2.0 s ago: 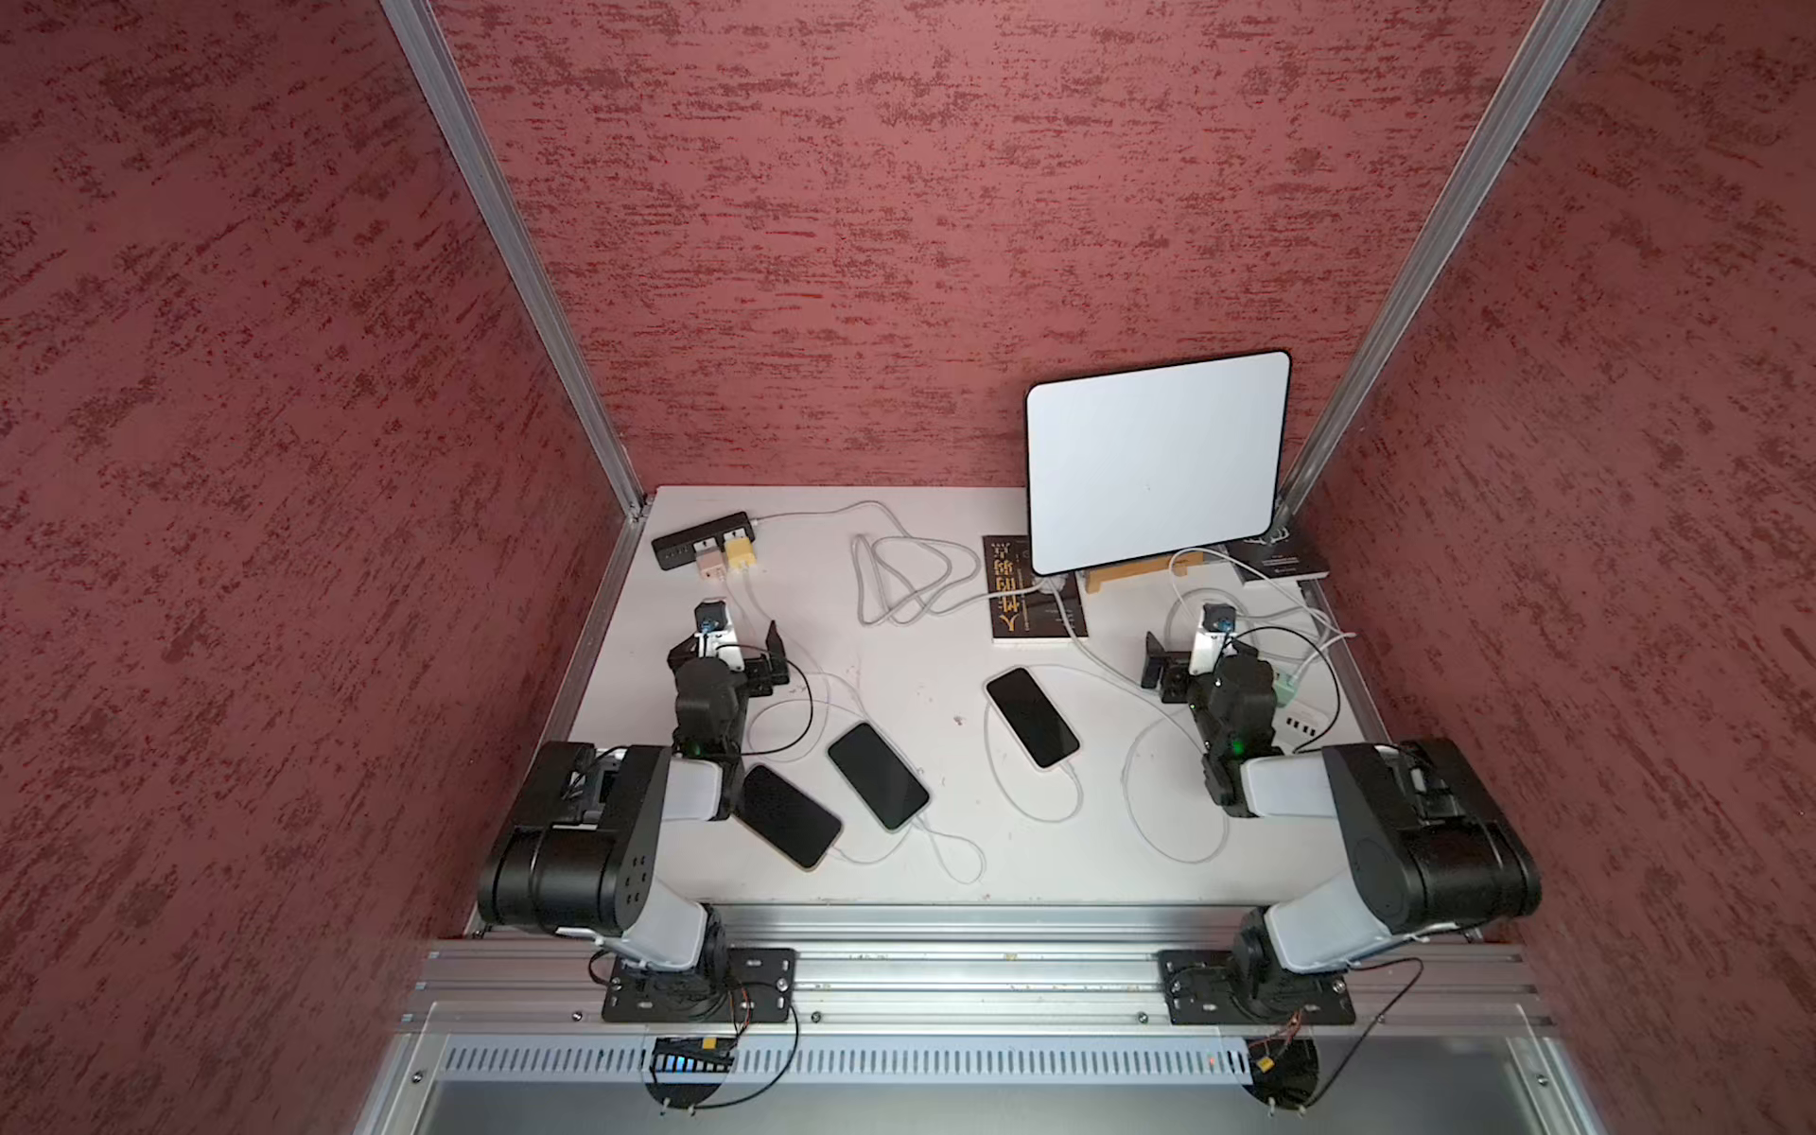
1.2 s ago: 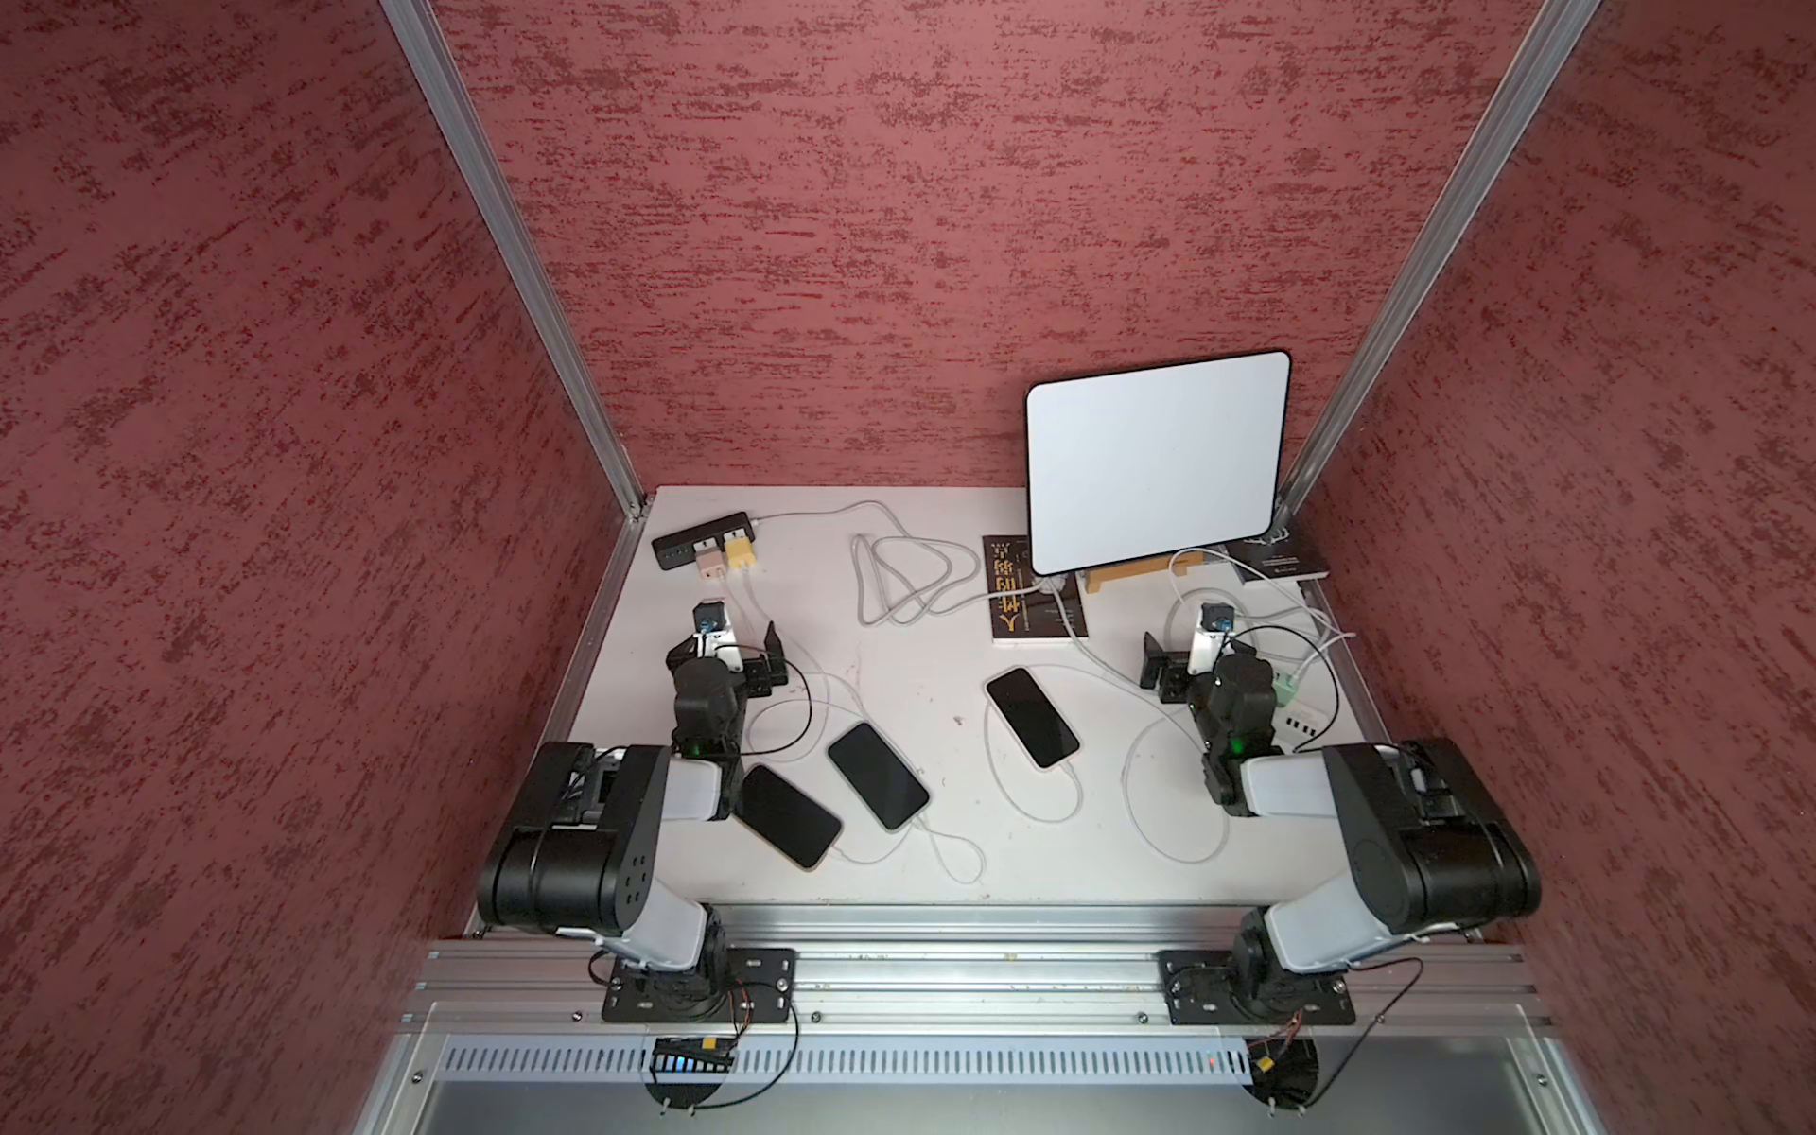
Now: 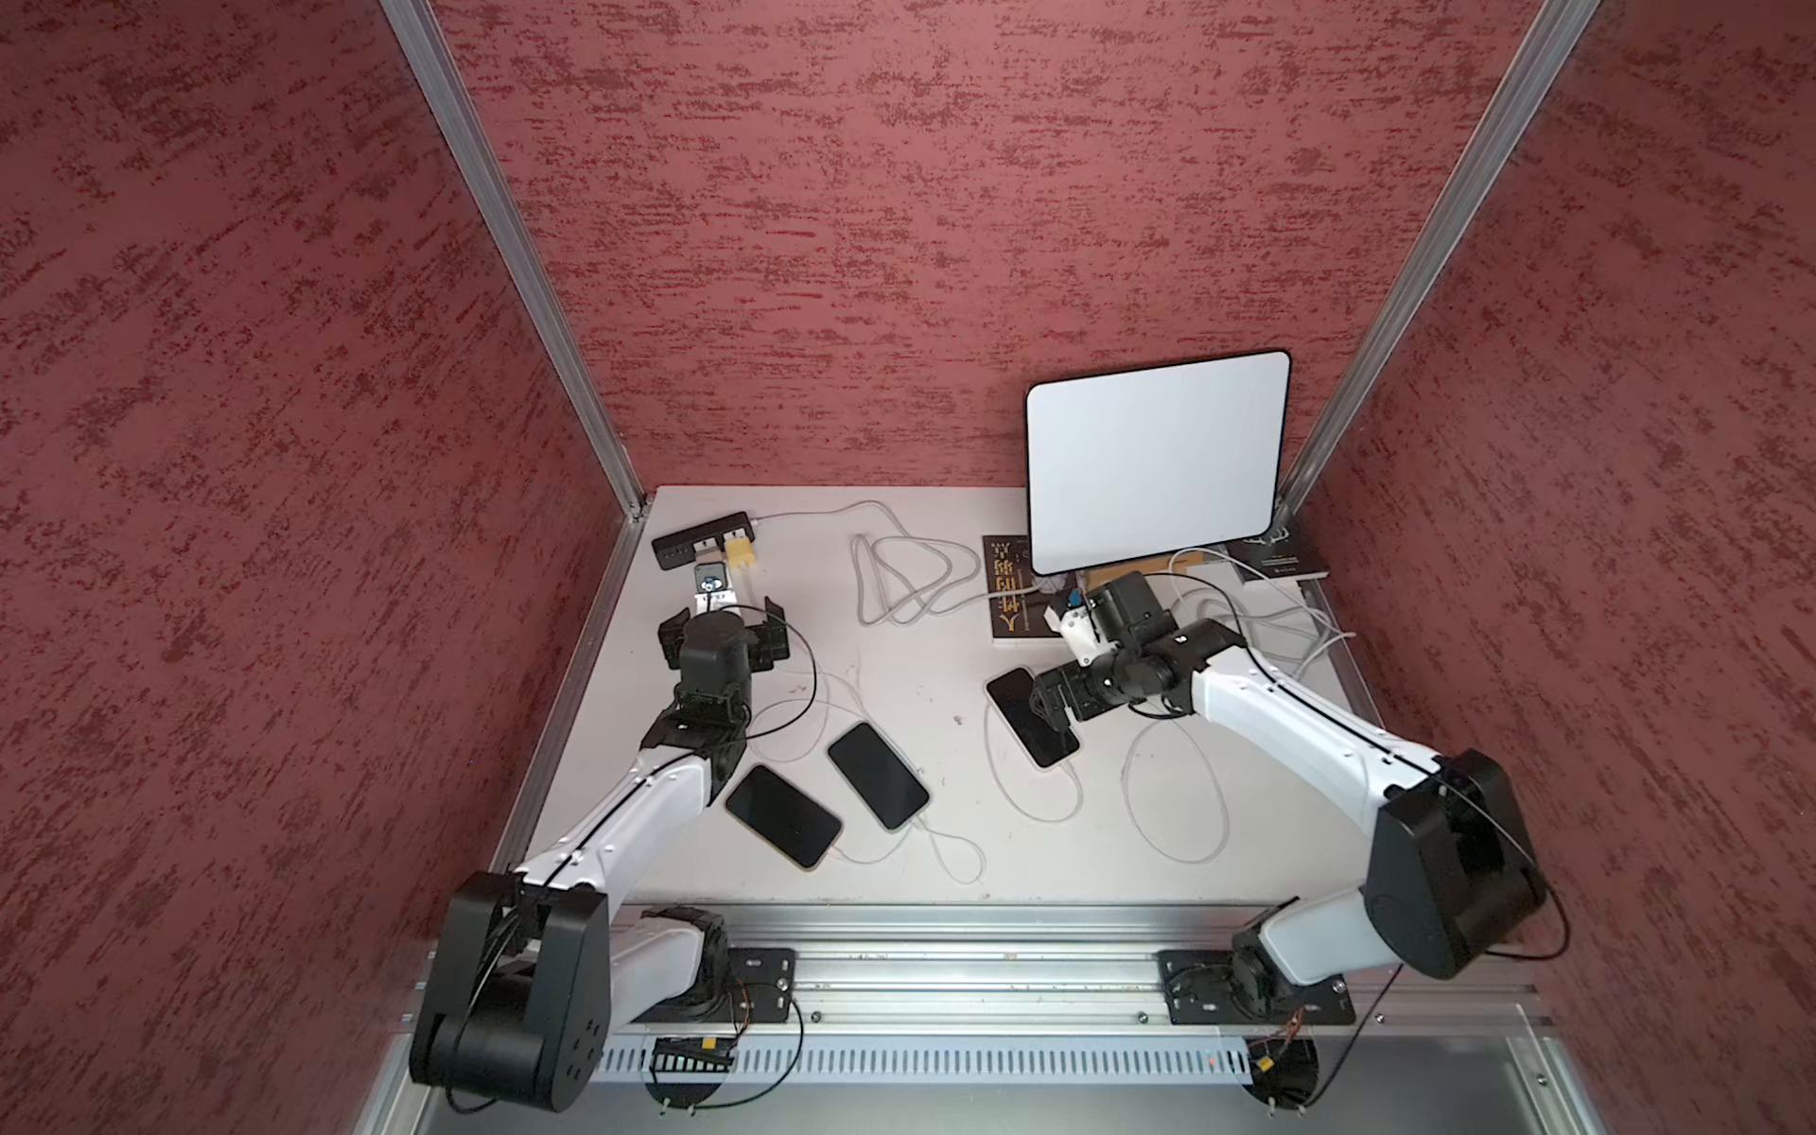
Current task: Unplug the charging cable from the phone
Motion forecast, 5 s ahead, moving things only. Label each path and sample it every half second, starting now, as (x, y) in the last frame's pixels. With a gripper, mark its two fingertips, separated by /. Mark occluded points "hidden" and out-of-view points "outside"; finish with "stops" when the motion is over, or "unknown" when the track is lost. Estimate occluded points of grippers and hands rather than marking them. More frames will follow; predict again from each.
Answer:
phone with pink case: (1033, 715) (1033, 715) (1033, 715) (1033, 715) (1021, 701) (982, 690) (948, 690) (939, 678) stops
robot's left gripper: (692, 611)/(766, 602) (694, 620)/(768, 610) (695, 622)/(769, 611) (694, 624)/(768, 614) (702, 615)/(776, 607) (755, 616)/(821, 610) (833, 634)/(876, 623) (886, 626)/(909, 626) (918, 638)/(937, 645) (937, 643)/(948, 650) (933, 648)/(944, 655)
robot's right gripper: (1031, 707)/(1086, 684) (1007, 742)/(1059, 710) (1013, 749)/(1065, 715) (1016, 741)/(1057, 715) (1014, 732)/(1055, 707) (966, 709)/(1001, 699) (941, 703)/(961, 703) (938, 690)/(948, 691) (936, 692)/(941, 691) stops

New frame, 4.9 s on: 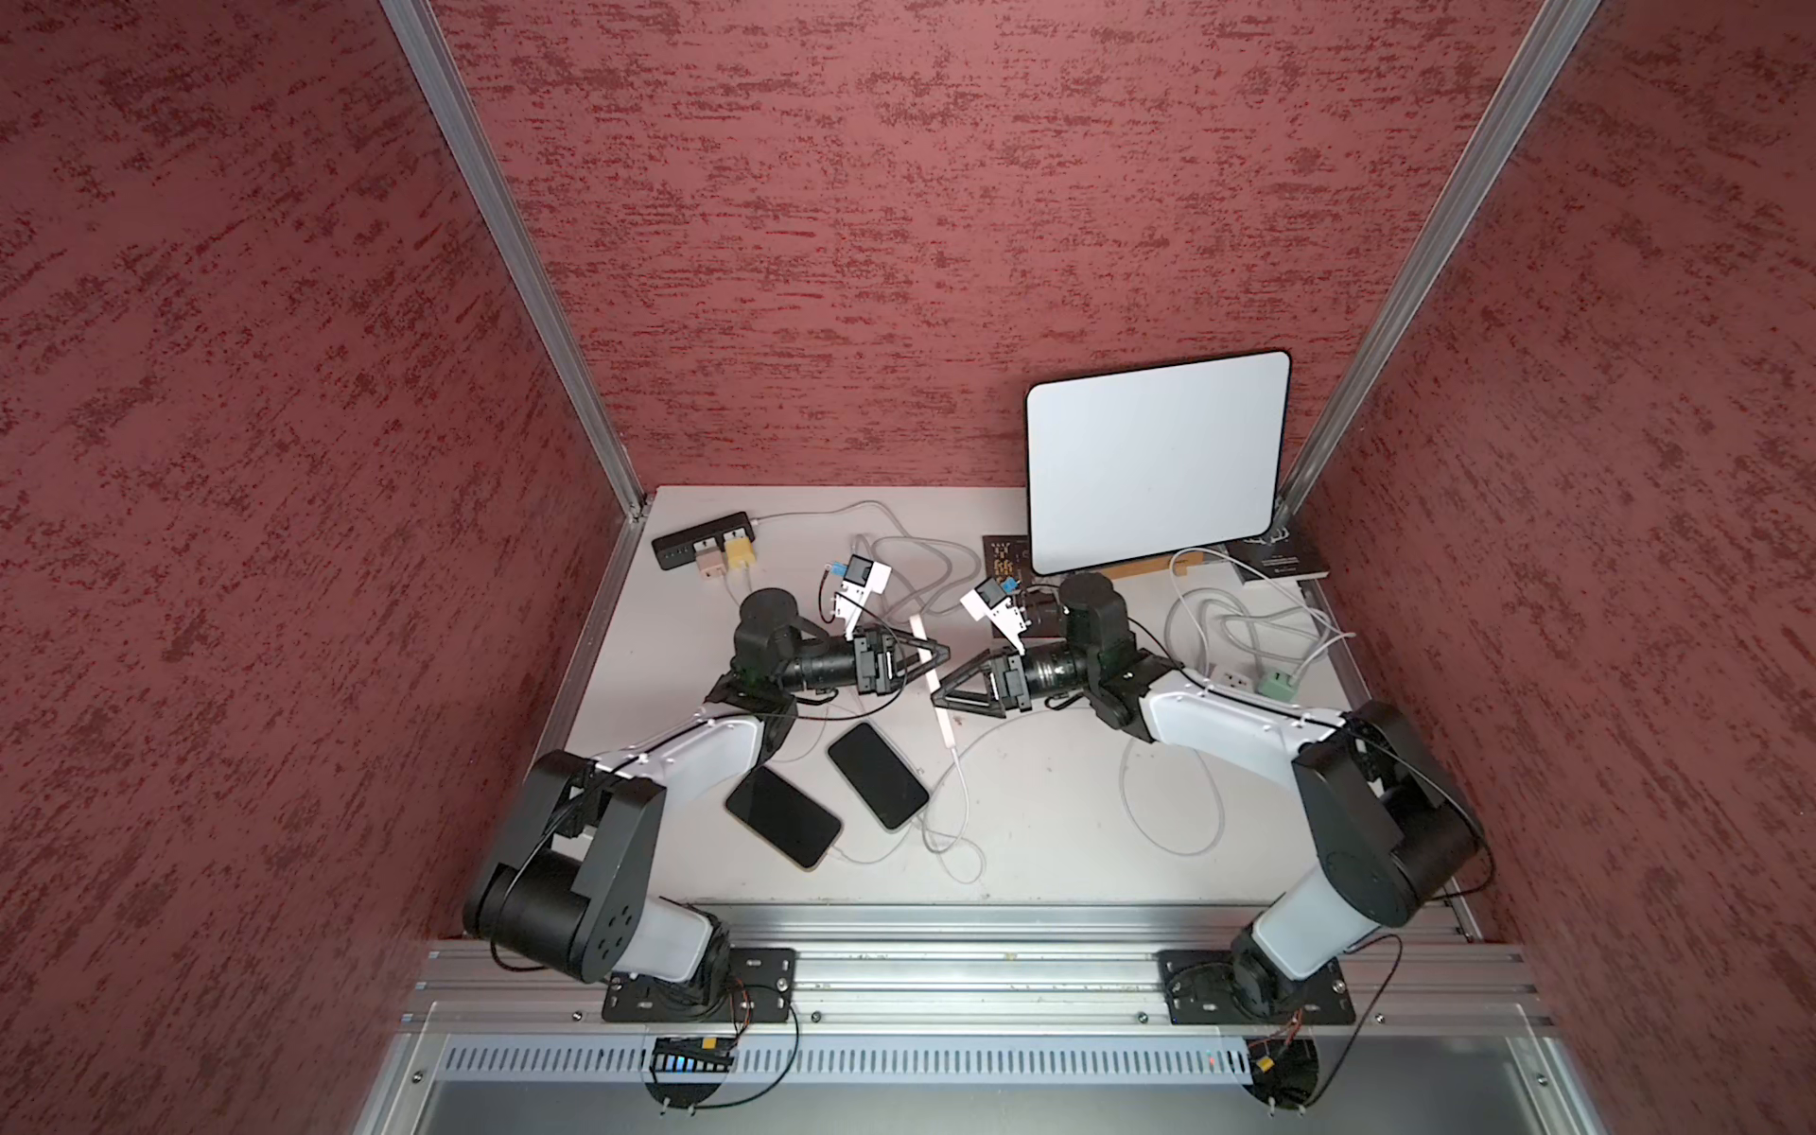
phone with pink case: (934, 681) (919, 673) (914, 670) (916, 670) (913, 668) (901, 655) (897, 650) (897, 655) (906, 664) (920, 674) (925, 678)
robot's left gripper: (937, 646)/(948, 653) (918, 637)/(929, 643) (914, 635)/(927, 640) (914, 633)/(927, 637) (912, 632)/(925, 636) (898, 622)/(911, 624) (894, 615)/(908, 619) (896, 619)/(908, 625) (908, 627)/(918, 636) (928, 638)/(936, 649) (931, 640)/(939, 652)
robot's right gripper: (932, 699)/(935, 692) (945, 723)/(954, 703) (949, 755)/(963, 728) (940, 760)/(945, 751) (939, 754)/(939, 754) (942, 763)/(943, 762) (962, 759)/(967, 756) (954, 746)/(982, 726) (943, 740)/(957, 711) (928, 729)/(939, 705) (919, 715)/(926, 696)

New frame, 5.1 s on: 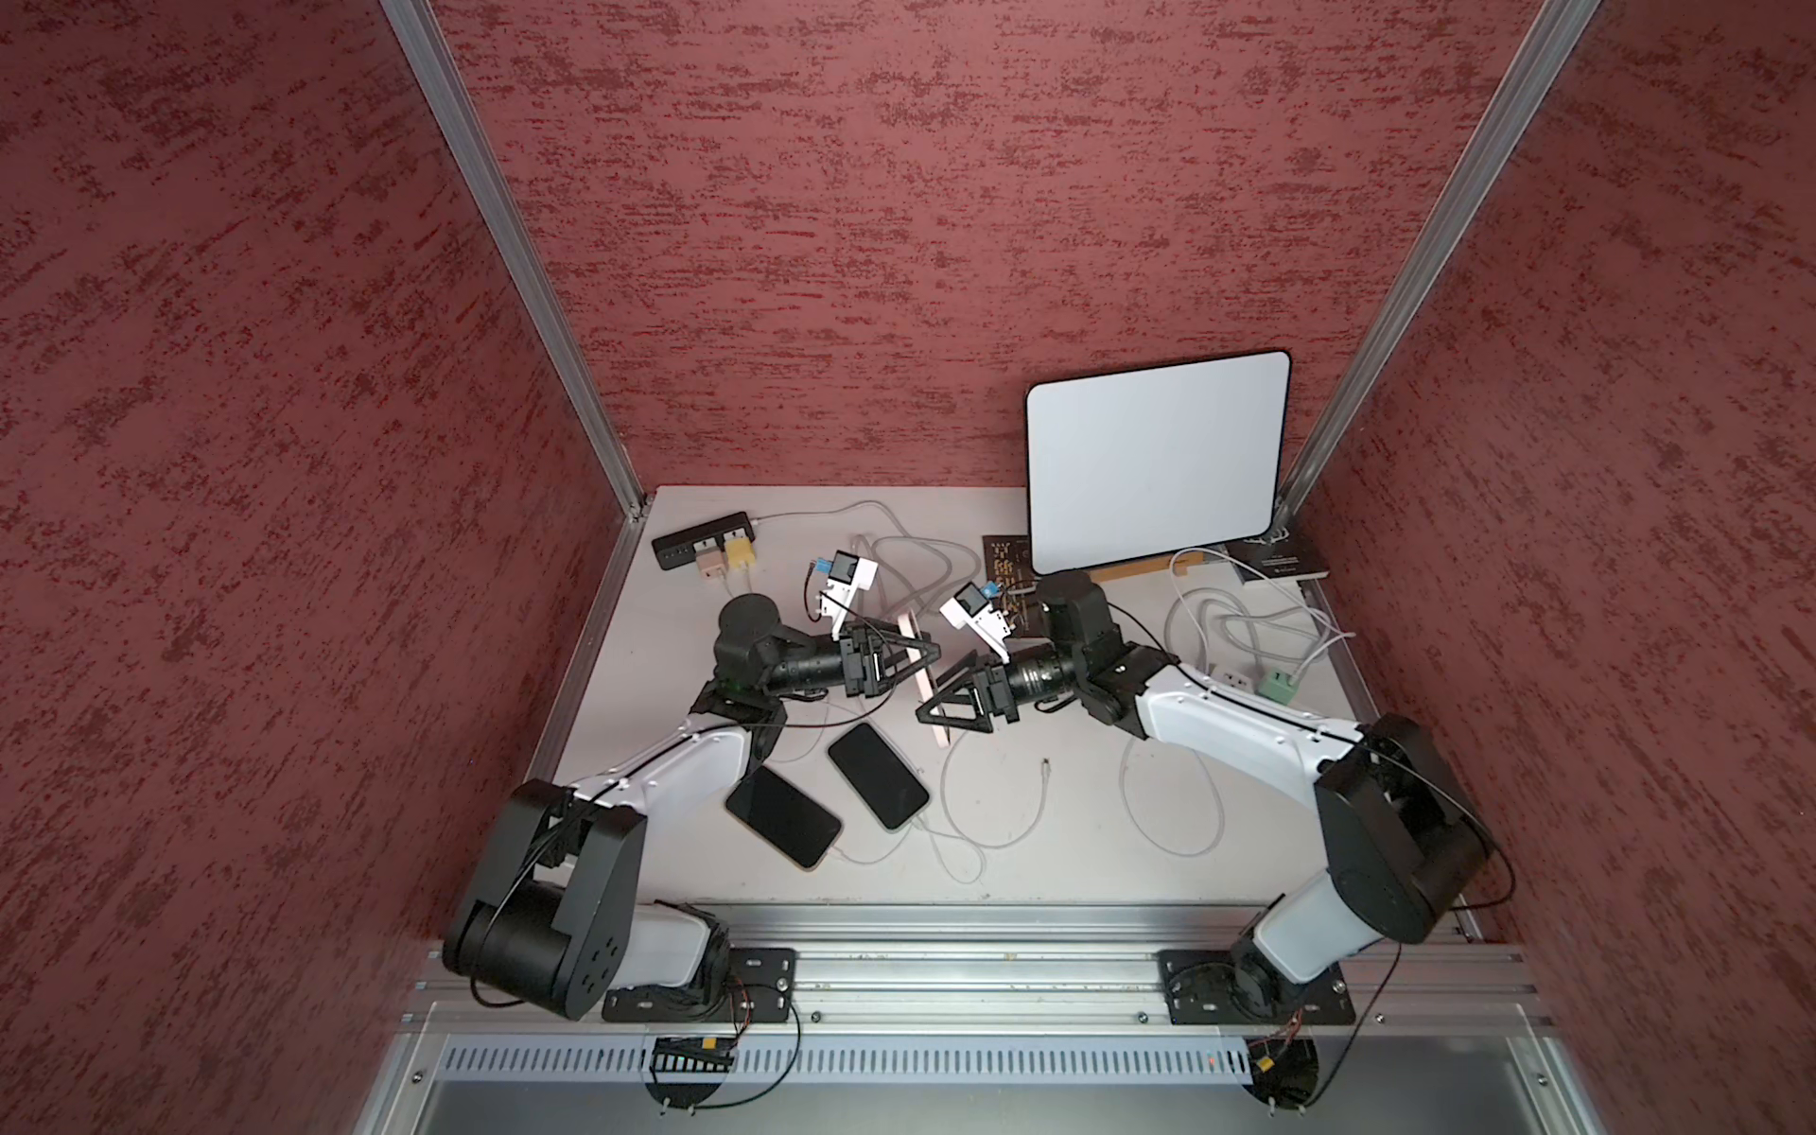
phone with pink case: (925, 678) (925, 681) (934, 689) (972, 696) (1012, 704) (1030, 712) stops
robot's left gripper: (931, 640)/(939, 652) (927, 640)/(938, 654) (882, 623)/(910, 632) (845, 620)/(885, 616) (834, 621)/(877, 615) (829, 626)/(874, 618) (817, 623)/(864, 614) (785, 620)/(835, 604) (773, 627)/(822, 606) stops
robot's right gripper: (919, 713)/(925, 696) (918, 714)/(922, 697) (924, 726)/(939, 712) (956, 726)/(994, 714) (1005, 740)/(1052, 723) (1024, 751)/(1071, 730) (1021, 751)/(1075, 728) (985, 747)/(1042, 716) (916, 764)/(971, 727) (867, 789)/(922, 745) (868, 814)/(919, 767)

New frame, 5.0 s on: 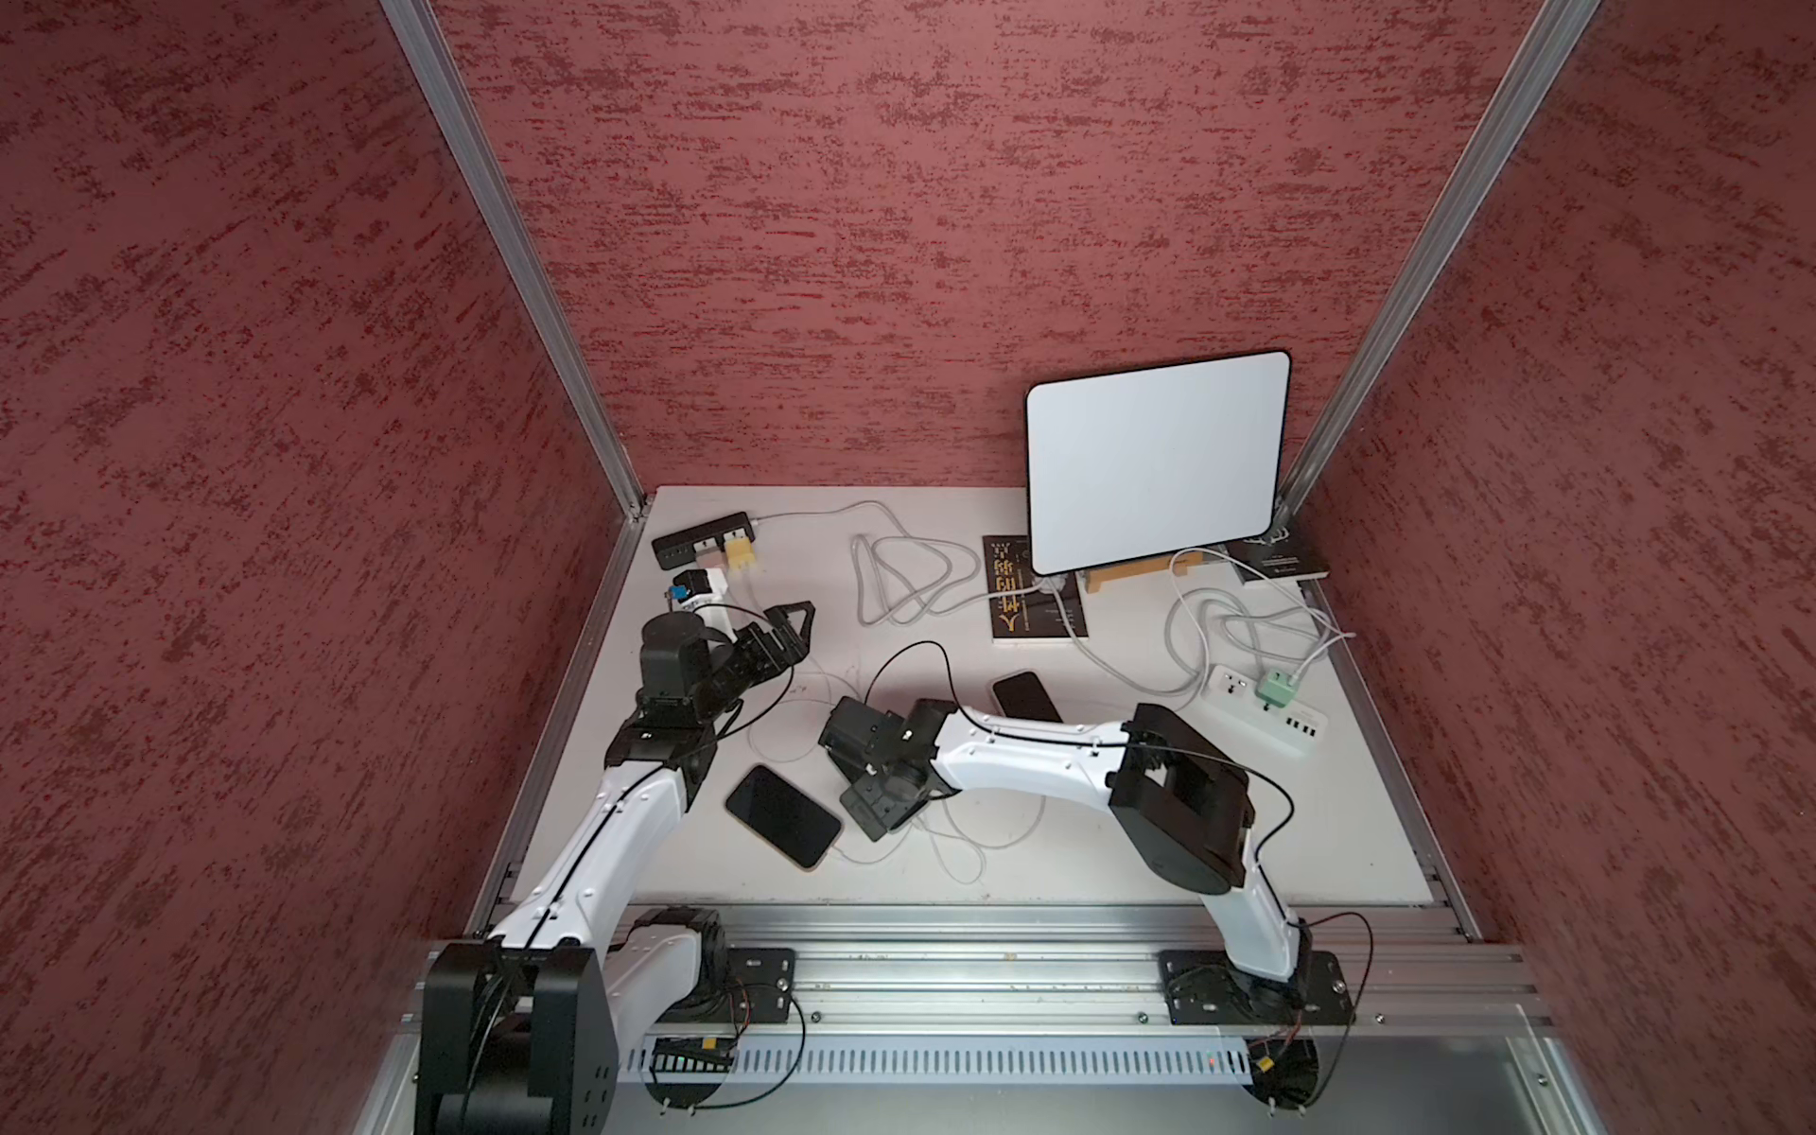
phone with light blue case: (877, 775) (877, 775) (877, 775) (879, 769) (893, 745) (910, 710) (922, 685) (918, 671) stops
robot's left gripper: (763, 631)/(811, 607) (762, 637)/(810, 612) (760, 638)/(809, 613) (759, 639)/(806, 612) (759, 640)/(805, 613) (773, 632)/(815, 608) (813, 623)/(841, 608) (863, 632)/(868, 623) (888, 633)/(891, 631) (899, 635)/(902, 636) (903, 636)/(905, 636)
robot's right gripper: (868, 814)/(919, 767) (870, 814)/(914, 773) (872, 810)/(912, 773) (879, 805)/(918, 767) (888, 774)/(930, 742) (902, 741)/(936, 730) (919, 697)/(934, 705) (921, 686)/(929, 694) (919, 684)/(925, 689) (912, 695)/(918, 699) (911, 701)/(918, 703)

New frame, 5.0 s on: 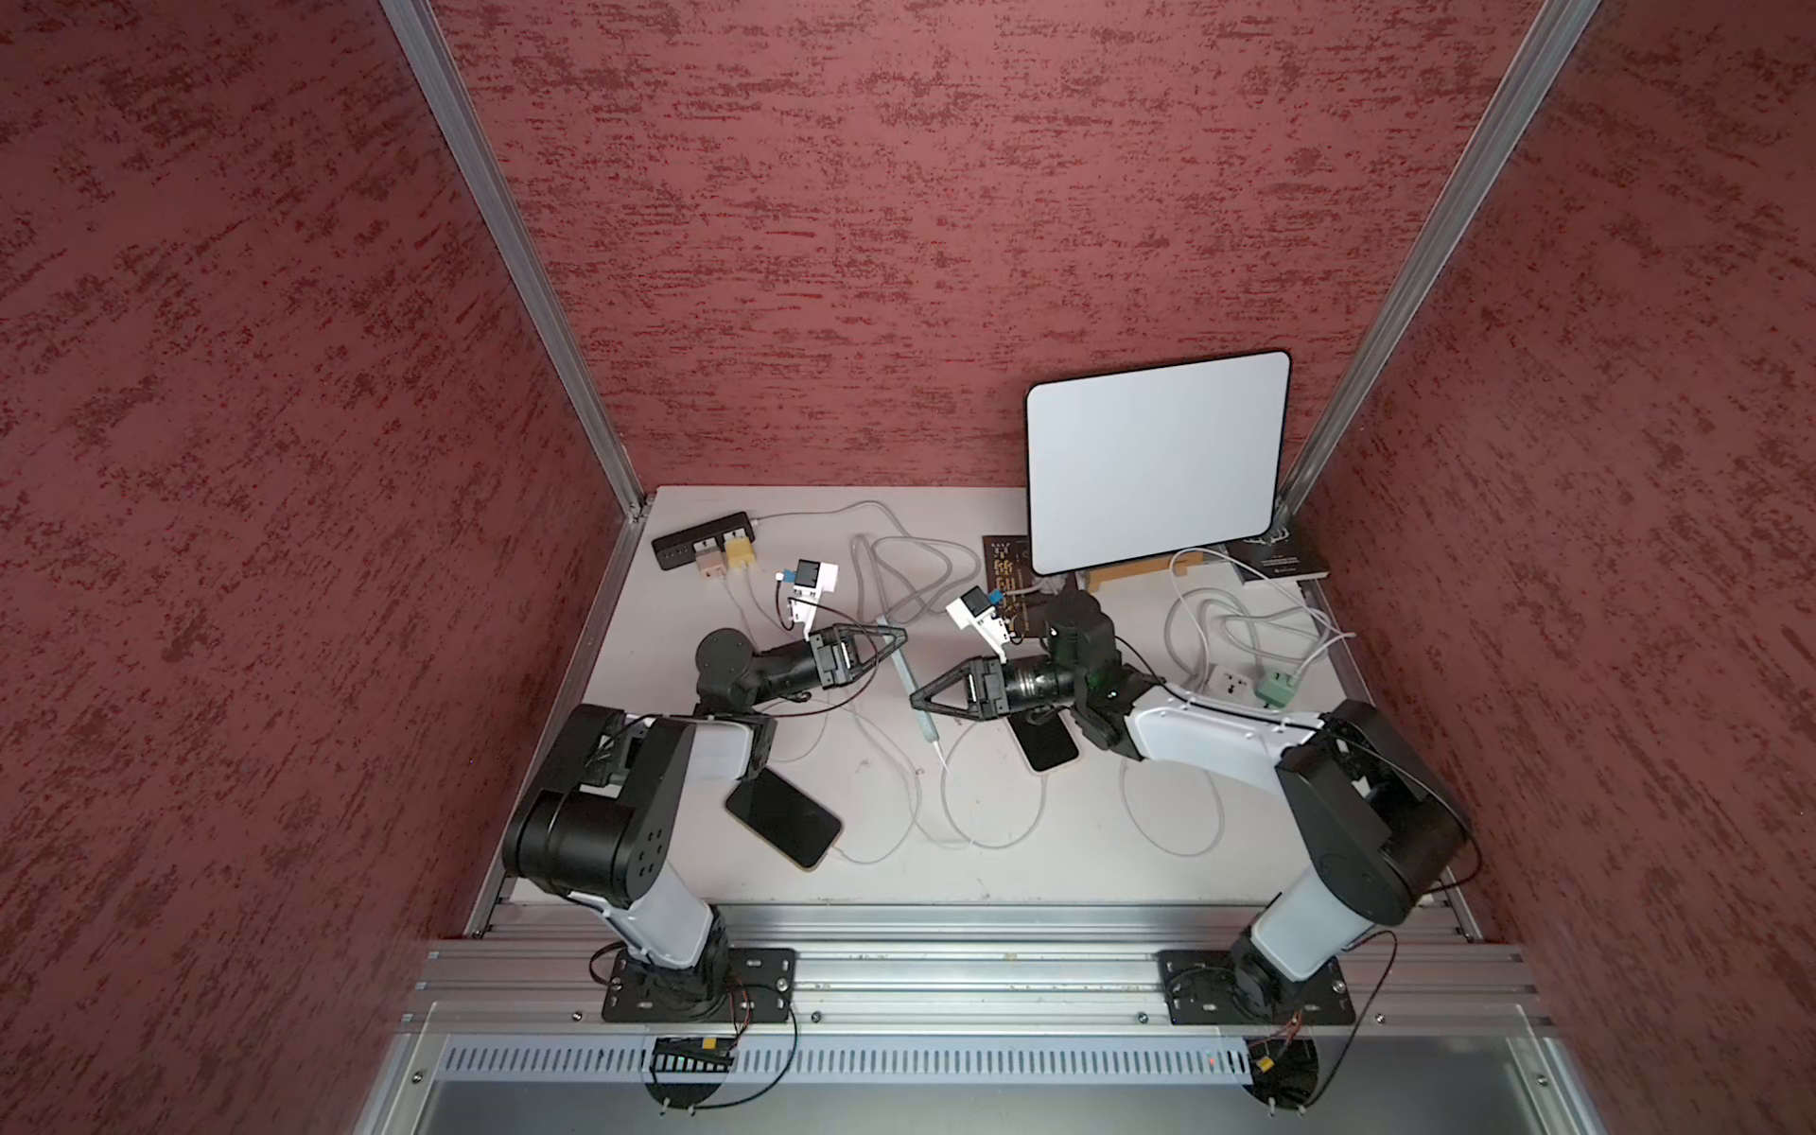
phone with light blue case: (908, 675) (905, 679) (895, 680) (885, 672) (882, 672) (882, 672) (880, 670) (871, 659) (869, 663) (872, 672) (876, 679)
robot's left gripper: (903, 636)/(905, 636) (904, 634)/(905, 632) (890, 625)/(892, 626) (877, 616)/(881, 617) (875, 618)/(879, 618) (873, 619)/(878, 620) (866, 617)/(872, 616) (857, 607)/(862, 608) (858, 612)/(863, 614) (866, 616)/(870, 623) (874, 621)/(876, 629)
robot's right gripper: (911, 701)/(918, 703) (910, 704)/(918, 702) (917, 722)/(928, 710) (918, 758)/(925, 744) (904, 776)/(908, 768) (906, 770)/(906, 770) (907, 773)/(907, 773) (911, 783)/(914, 779) (906, 779)/(928, 758) (898, 752)/(913, 732) (882, 729)/(894, 715)

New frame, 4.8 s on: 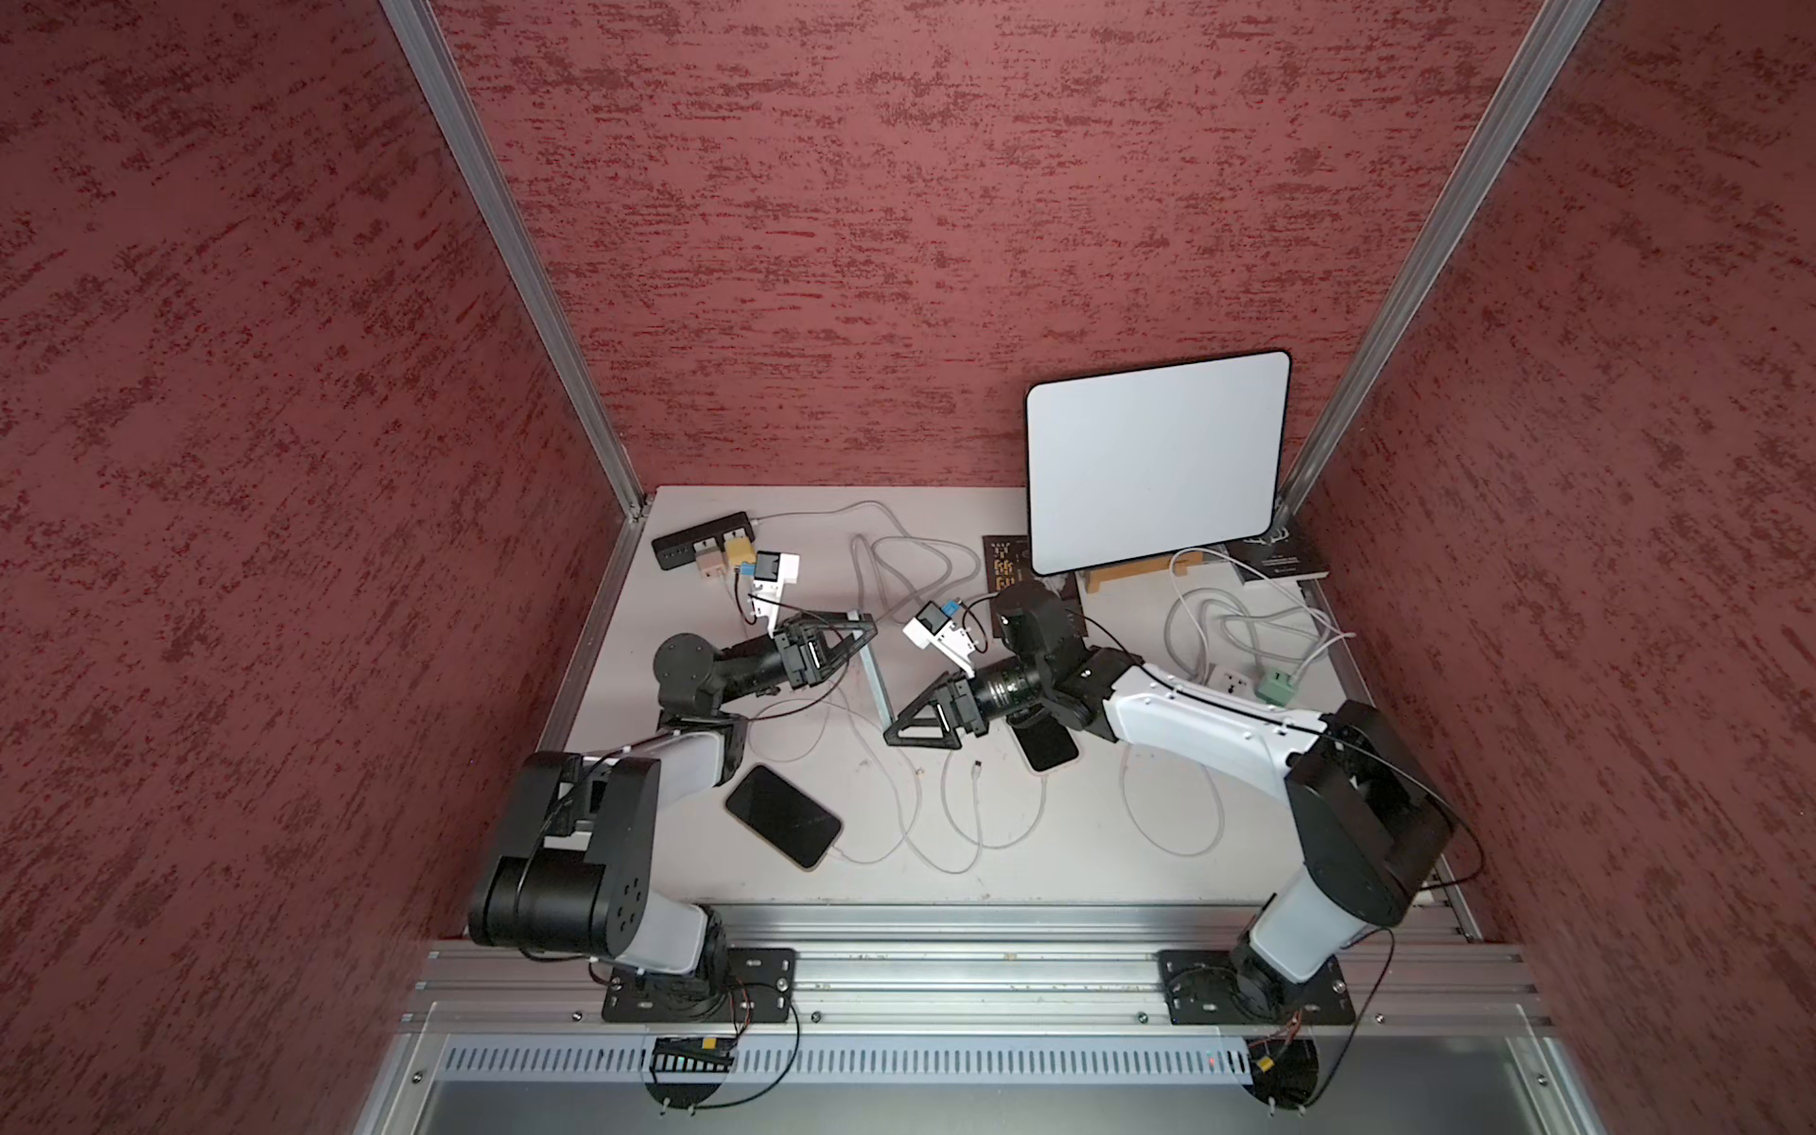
phone with light blue case: (874, 678) (880, 681) (880, 681) (880, 683) (897, 688) (926, 704) (954, 727) (964, 741) stops
robot's left gripper: (872, 619)/(874, 628) (878, 623)/(879, 632) (878, 622)/(879, 631) (875, 618)/(878, 629) (843, 608)/(869, 615) (824, 616)/(859, 612) (815, 617)/(852, 609) (809, 614)/(847, 607) (793, 612)/(833, 603) (760, 619)/(804, 600) (734, 628)/(779, 601)
robot's right gripper: (887, 736)/(900, 721) (876, 722)/(888, 710) (876, 718)/(885, 709) (877, 719)/(885, 710) (892, 736)/(916, 727) (916, 744)/(958, 725) (951, 765)/(994, 737) (963, 781)/(1005, 751) (955, 784)/(1007, 745) (904, 796)/(951, 746) (815, 845)/(853, 778)

